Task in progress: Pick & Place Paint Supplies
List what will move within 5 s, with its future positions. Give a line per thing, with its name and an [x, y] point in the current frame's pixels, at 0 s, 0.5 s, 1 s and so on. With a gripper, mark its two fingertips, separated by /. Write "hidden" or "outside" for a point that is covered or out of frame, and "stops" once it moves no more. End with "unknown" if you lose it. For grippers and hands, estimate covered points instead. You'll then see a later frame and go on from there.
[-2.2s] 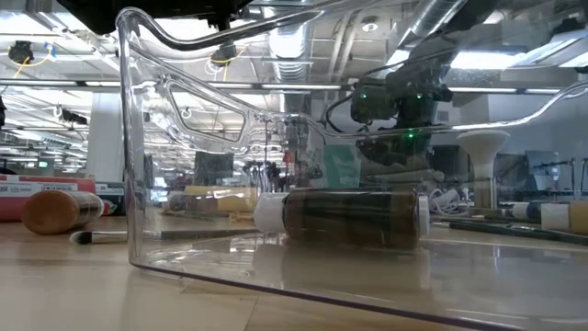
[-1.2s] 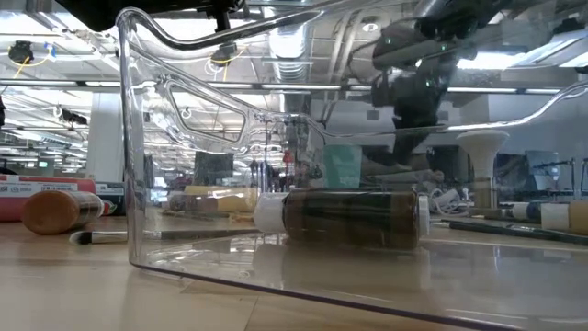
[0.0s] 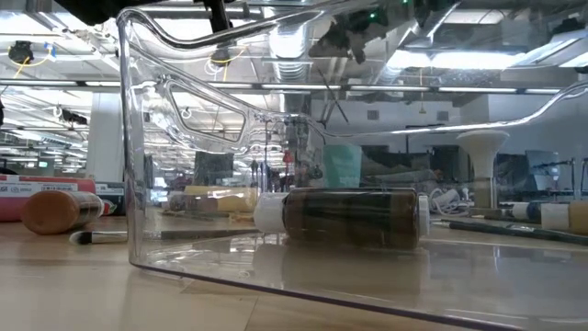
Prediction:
robot's left gripper: outside outside outside outside outside outside outside outside [278, 12]/[278, 12] [278, 7]/[278, 7] outside
robot's right gripper: [310, 63]/[310, 63] [314, 86]/[314, 86] [319, 101]/[319, 101] [324, 108]/[324, 108] [328, 117]/[328, 117] [329, 120]/[330, 121] [327, 118]/[332, 122] [329, 86]/[332, 93] [327, 27]/[329, 41] outside outside

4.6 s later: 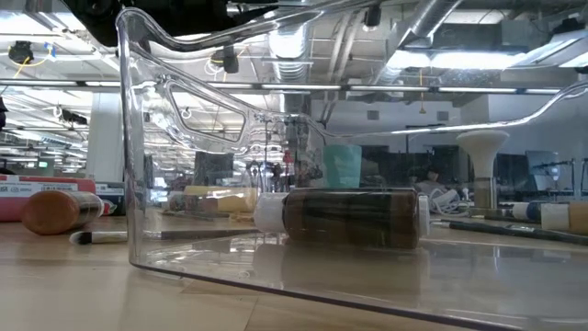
robot's left gripper: [278, 4]/[278, 4] outside outside [185, 142]/[185, 141] [168, 191]/[168, 191] [170, 194]/[170, 194] [165, 191]/[165, 191] [167, 194]/[167, 194] [160, 213]/[160, 213] [168, 200]/[168, 200] [173, 204]/[173, 204]

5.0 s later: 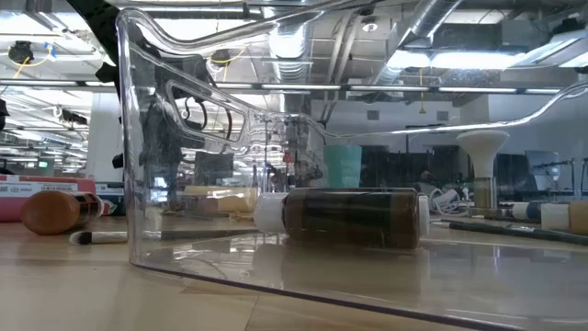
thin dark paintbrush: [191, 215] [191, 215] [191, 215] [190, 216] [179, 217] [167, 219] stops
robot's left gripper: [173, 204]/[173, 204] [174, 204]/[174, 204] [176, 203]/[176, 203] [173, 214]/[173, 214] [170, 216]/[170, 216] [171, 214]/[171, 214] [172, 210]/[172, 210] [135, 209]/[135, 209] [121, 216]/[121, 216] [163, 217]/[163, 217] [180, 211]/[180, 211]

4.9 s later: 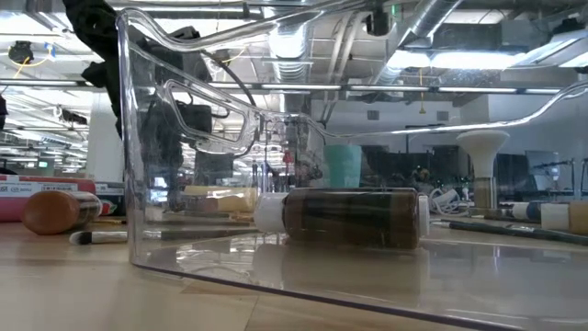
thin dark paintbrush: [165, 221] [167, 221] [168, 222] [169, 222] [169, 222] [169, 222] [169, 222] [170, 222] [178, 220] [197, 215] [208, 207]
robot's left gripper: [180, 211]/[180, 211] [156, 188]/[156, 188] [142, 197]/[140, 196] [134, 218]/[133, 218] [133, 216]/[131, 216] [137, 215]/[135, 215] [131, 226]/[128, 226] [133, 234]/[132, 234] [159, 224]/[159, 224] [176, 218]/[176, 218] [188, 196]/[188, 196]
robot's right gripper: outside outside outside outside outside outside outside outside outside outside [318, 32]/[323, 51]

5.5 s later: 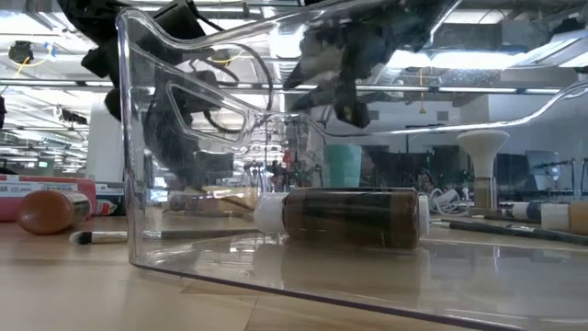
clear plastic bin: [363, 175] [363, 175] [363, 175] [363, 175] [361, 174] [351, 172] stops
thin dark paintbrush: [219, 198] [219, 189] [219, 189] [213, 213] stops
robot's left gripper: [201, 187]/[201, 187] [211, 178]/[211, 178] [213, 177]/[213, 177] [215, 175]/[215, 175] [219, 172]/[219, 172] [223, 169]/[223, 169] [229, 161]/[229, 160] [232, 73]/[232, 72] [212, 38]/[213, 36] [218, 56]/[218, 54] [223, 2]/[223, 0]
robot's right gripper: [283, 103]/[290, 120] [243, 131]/[255, 153] [245, 174]/[257, 188] [245, 177]/[255, 186] [242, 201]/[253, 210] [259, 227]/[260, 228] [261, 226]/[261, 226] [222, 125]/[222, 125] [243, 60]/[243, 60] [240, 40]/[240, 40] [264, 15]/[264, 15]

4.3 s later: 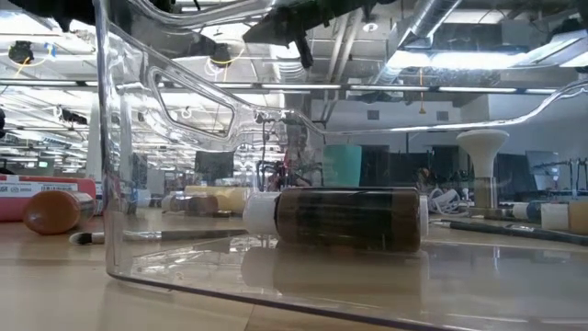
robot's left gripper: [218, 53]/[219, 52] [219, 50]/[220, 49] outside outside outside outside outside outside stops
robot's right gripper: [244, 45]/[244, 45] [255, 38]/[255, 38] outside outside outside outside outside outside outside/[264, 1] stops

